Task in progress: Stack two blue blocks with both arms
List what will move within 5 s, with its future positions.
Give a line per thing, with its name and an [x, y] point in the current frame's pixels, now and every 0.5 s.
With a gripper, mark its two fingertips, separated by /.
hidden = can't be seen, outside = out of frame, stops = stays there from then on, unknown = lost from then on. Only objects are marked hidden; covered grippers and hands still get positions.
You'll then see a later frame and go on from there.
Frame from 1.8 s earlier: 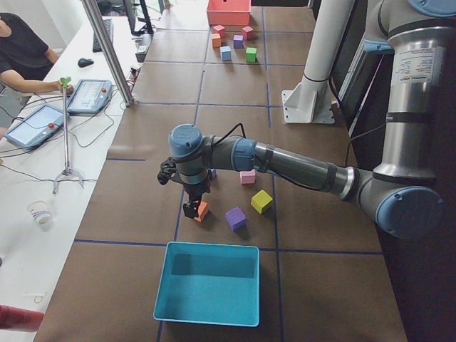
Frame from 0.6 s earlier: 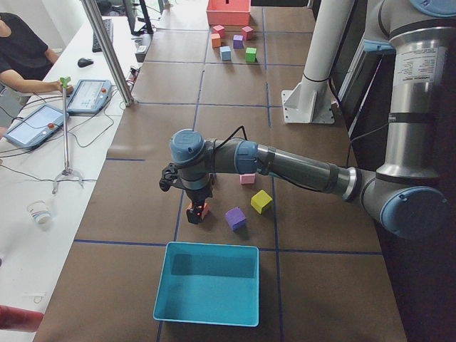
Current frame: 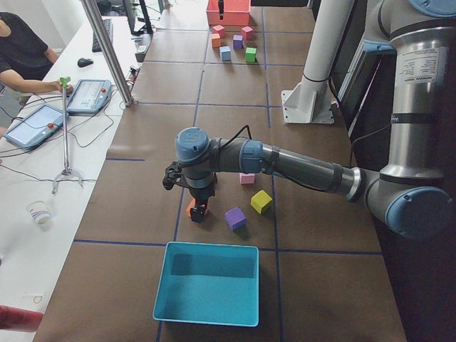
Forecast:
light blue block: [226, 53] [226, 53] [226, 53] [226, 53] [226, 53] [225, 57] [224, 71] [222, 85] [221, 97] [222, 99] [223, 101]
robot's left gripper: [203, 221]/[212, 198] [203, 215]/[212, 192] [204, 208]/[213, 185] [204, 205]/[213, 182] [204, 203]/[213, 180] [204, 203]/[213, 180] [203, 204]/[213, 181] [201, 209]/[212, 186] [200, 209]/[211, 187] [201, 209]/[212, 187] [200, 199]/[211, 178]
robot's right gripper: [222, 19]/[221, 14] [219, 38]/[219, 33] [221, 51]/[220, 44] [223, 56]/[221, 49] [226, 58]/[224, 52] [224, 59]/[223, 55] [219, 76]/[220, 73] [216, 94]/[218, 90] [220, 102]/[222, 97] [222, 106]/[224, 101] [222, 103]/[224, 95]

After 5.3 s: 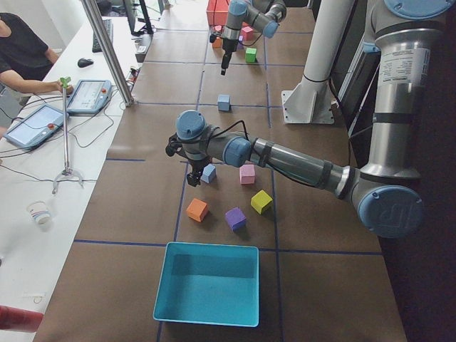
light blue block: [207, 172] [207, 172] [207, 172] [207, 172] [207, 172] [207, 172] [207, 172] [209, 148] [211, 119] [215, 110] [219, 103]
robot's left gripper: [198, 185]/[209, 165] [196, 166]/[209, 151] [195, 168]/[209, 156] [193, 174]/[206, 162] [199, 178]/[211, 166] [202, 181]/[214, 168] [204, 181]/[214, 170] [204, 162]/[210, 155] [212, 123]/[216, 115] [230, 100]/[232, 94] [227, 98]/[229, 92]
robot's right gripper: [222, 79]/[225, 72] [223, 49]/[227, 44] [222, 46]/[226, 40] [222, 48]/[226, 42] [222, 48]/[226, 42] [222, 49]/[226, 43] [223, 50]/[226, 44] [223, 50]/[227, 44] [225, 48]/[228, 42] stops

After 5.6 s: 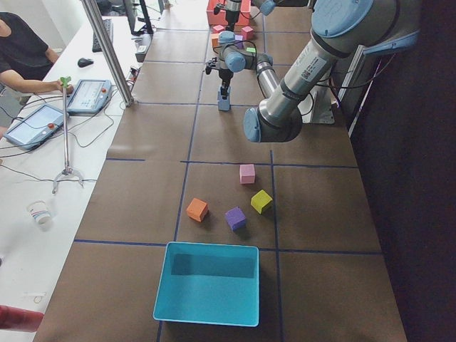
robot's left gripper: [224, 100]/[226, 94] [224, 100]/[225, 94] [223, 100]/[226, 90] [220, 87]/[223, 76] [208, 104]/[215, 92] [183, 149]/[195, 134] [169, 202]/[182, 180] [171, 216]/[182, 192] [178, 218]/[186, 194] [185, 222]/[193, 199] [186, 235]/[196, 212]
robot's right gripper: [226, 46]/[229, 40] [226, 46]/[229, 40] [226, 47]/[229, 41] [225, 46]/[228, 40] [222, 34]/[225, 29] [218, 13]/[220, 9] [222, 4]/outside stops

